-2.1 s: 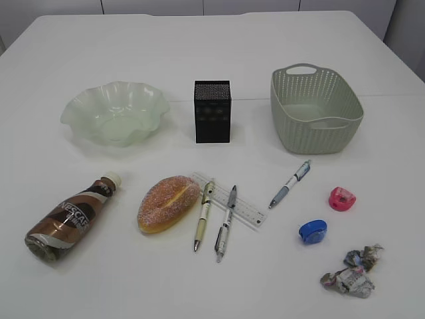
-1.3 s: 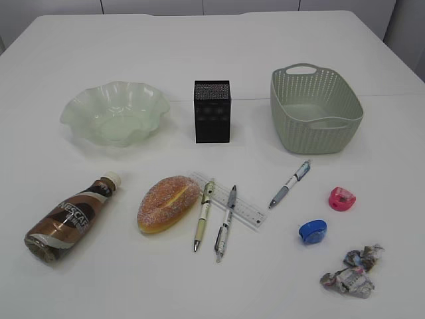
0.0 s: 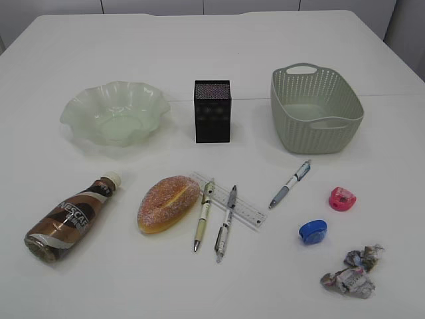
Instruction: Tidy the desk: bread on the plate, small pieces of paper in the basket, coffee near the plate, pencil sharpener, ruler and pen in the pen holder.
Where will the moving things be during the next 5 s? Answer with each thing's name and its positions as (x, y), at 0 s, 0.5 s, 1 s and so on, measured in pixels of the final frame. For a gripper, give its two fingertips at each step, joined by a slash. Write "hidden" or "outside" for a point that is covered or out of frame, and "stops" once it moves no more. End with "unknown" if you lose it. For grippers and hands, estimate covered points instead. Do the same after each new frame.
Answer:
robot's left gripper: outside outside outside outside outside outside outside/(15, 144) (97, 123)/(122, 137) (135, 149)/(165, 167) (152, 177)/(180, 193) (175, 179)/(201, 196)

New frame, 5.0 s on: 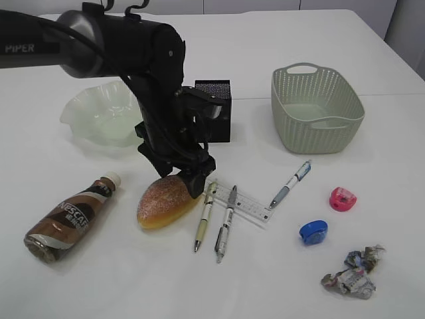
sugared bread roll: (169, 201) (168, 204) (168, 207) (168, 209) (169, 213) (170, 203) (164, 157) (128, 118) (112, 100) (101, 79) (111, 81)
robot's left gripper: (174, 178)/(200, 196) (164, 179)/(190, 198) (163, 182)/(190, 200) (165, 195)/(193, 212) (166, 207)/(189, 222) (172, 206)/(182, 212) (165, 155)/(178, 160) (126, 112)/(141, 117) (110, 97)/(125, 102) (98, 68)/(113, 70) (116, 75)/(128, 76)

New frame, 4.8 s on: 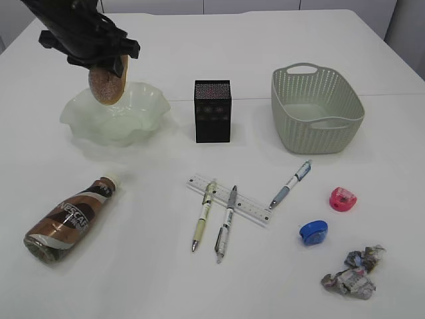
sugared bread roll: (108, 77) (113, 87) (115, 96) (121, 110) (117, 113) stops
robot's left gripper: (108, 68)/(122, 70) (119, 89)/(130, 91) (115, 96)/(137, 98) (109, 95)/(138, 96) (105, 98)/(135, 100) (69, 88)/(103, 90) (44, 104)/(78, 107) (35, 80)/(70, 82) stops
robot's right gripper: outside outside outside outside outside outside outside (423, 215)/outside (359, 251)/(389, 234) (350, 278)/(377, 261) (339, 279)/(365, 262)

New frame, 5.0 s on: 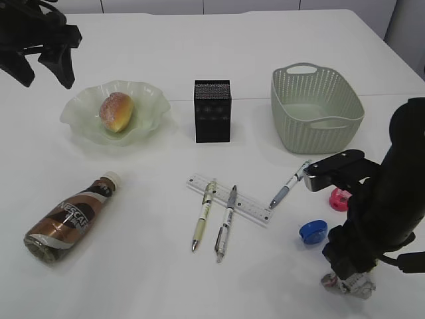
larger crumpled white-pink paper: (348, 282) (348, 282) (348, 282) (351, 283) (358, 288) (356, 284) (348, 244) (345, 111) (335, 60) (332, 73) (318, 98)
robot's right gripper: (339, 280)/(365, 263) (337, 283)/(362, 266) (335, 286)/(360, 270) (337, 297)/(361, 280) (342, 293)/(353, 286) (346, 288)/(347, 288) (340, 255)/(341, 255) (330, 107)/(331, 106) (331, 49)/(332, 49) (326, 66)/(327, 66) (318, 77)/(319, 77)

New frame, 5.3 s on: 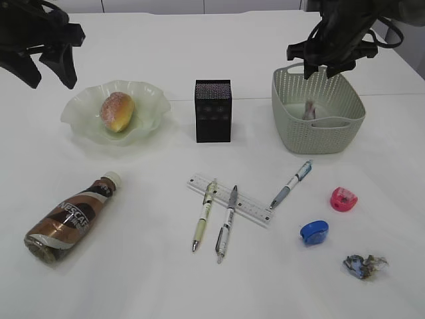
robot's left gripper: (42, 82)/(72, 83) (42, 82)/(72, 83) (47, 83)/(77, 84) (49, 84)/(78, 84) (51, 83)/(81, 82) (51, 83)/(81, 82) (53, 83)/(83, 82) stops
robot's right gripper: (308, 75)/(327, 74) (312, 69)/(343, 67) (318, 29)/(352, 31) (354, 17)/(395, 20) (377, 121)/(422, 122) (380, 179)/outside (369, 195)/(413, 196) (370, 231)/(413, 232) (361, 231)/(402, 232) (353, 250)/(393, 251) (351, 255)/(390, 256)

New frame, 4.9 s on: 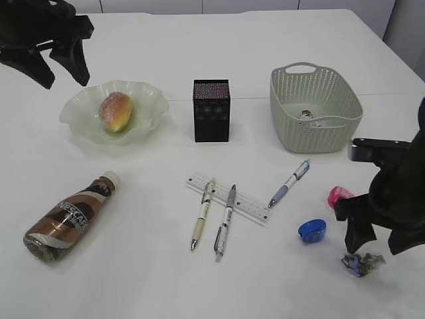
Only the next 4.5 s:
smaller crumpled blue-grey paper: (363, 265) (363, 265) (362, 265) (359, 264) (356, 263) (356, 263) (358, 263) (360, 248) (366, 179) (371, 102)
robot's right gripper: (351, 250)/(390, 251) (350, 260)/(389, 261) (345, 264)/(384, 266) (348, 271)/(387, 273) (352, 268)/(379, 269) (351, 275)/(377, 277) (356, 273)/(371, 274) (365, 275)/(366, 275) (369, 196)/(370, 196) (369, 67)/(369, 67)

